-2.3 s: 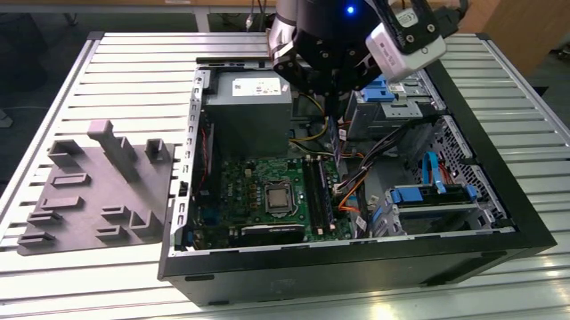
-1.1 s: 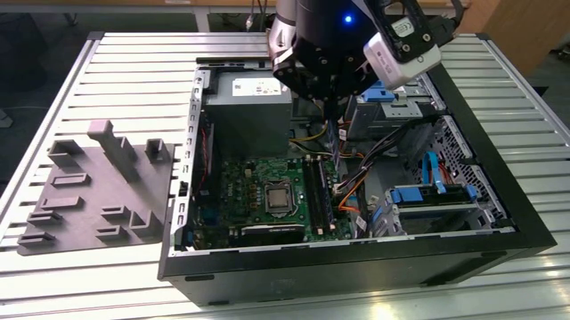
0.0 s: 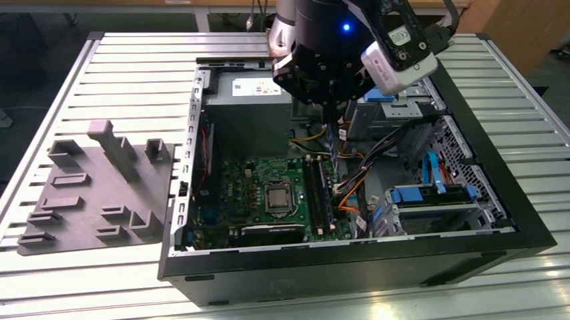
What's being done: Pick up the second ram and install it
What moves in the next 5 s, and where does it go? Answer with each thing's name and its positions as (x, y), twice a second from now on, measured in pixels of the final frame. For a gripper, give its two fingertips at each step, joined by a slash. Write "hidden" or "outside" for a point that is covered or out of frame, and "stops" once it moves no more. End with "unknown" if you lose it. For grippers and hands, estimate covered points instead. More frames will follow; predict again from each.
RAM stick: (333, 144) (333, 145) (332, 147) (331, 148) (331, 150) (330, 152) (330, 153) (330, 154) stops
gripper: (329, 123)/(328, 123) (329, 124)/(328, 124) (329, 125)/(327, 126) (328, 127)/(327, 128) (328, 130)/(326, 130) (327, 131)/(326, 132) (327, 133)/(326, 133) (327, 135)/(325, 135) stops

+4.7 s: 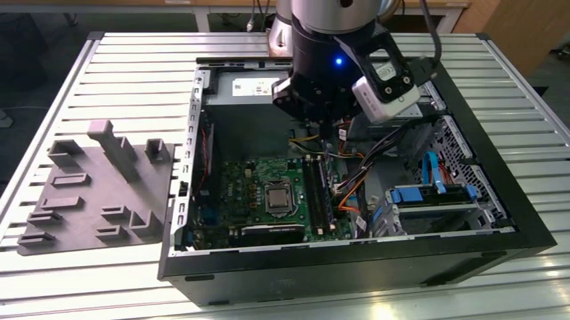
RAM stick: (328, 157) (327, 159) (326, 161) (326, 163) (325, 164) (325, 166) stops
gripper: (326, 138)/(325, 138) (325, 140)/(324, 140) (325, 142)/(324, 142) (324, 144)/(323, 144) (324, 146)/(323, 146) (324, 147)/(323, 147) (324, 148)/(322, 148) stops

